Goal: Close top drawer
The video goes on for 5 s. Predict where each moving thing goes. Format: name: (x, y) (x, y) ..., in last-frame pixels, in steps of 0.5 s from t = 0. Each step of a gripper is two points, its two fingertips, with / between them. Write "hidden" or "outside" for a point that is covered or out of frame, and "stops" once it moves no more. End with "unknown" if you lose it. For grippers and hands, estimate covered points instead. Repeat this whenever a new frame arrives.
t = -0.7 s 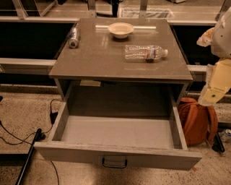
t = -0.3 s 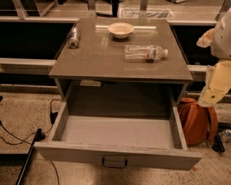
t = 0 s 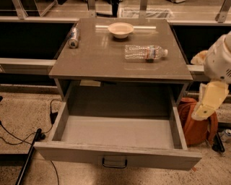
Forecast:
gray drawer with black handle: (118, 124) (118, 124) (118, 124) (118, 124) (118, 124) (118, 124) (118, 123) (119, 122) (119, 117) (119, 112) (119, 108)
white gripper with yellow fingers: (192, 62)/(195, 117) (182, 105)/(182, 137) (176, 133)/(176, 152) (173, 154)/(173, 163) (171, 161)/(171, 166) (164, 163)/(165, 168) (159, 163)/(159, 168) (152, 161)/(152, 165) (144, 149)/(142, 164) (140, 138)/(134, 165) (141, 132)/(135, 167)

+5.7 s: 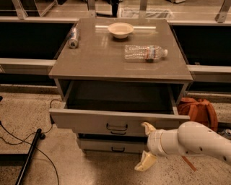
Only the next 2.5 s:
gray drawer with black handle: (119, 104) (120, 101) (120, 100) (120, 99) (120, 98) (120, 95)
white gripper with yellow fingers: (142, 124)/(135, 169) (138, 121)/(132, 156) (134, 124)/(130, 140) (132, 122)/(130, 129) (131, 119)/(130, 122) (135, 110)/(129, 133)

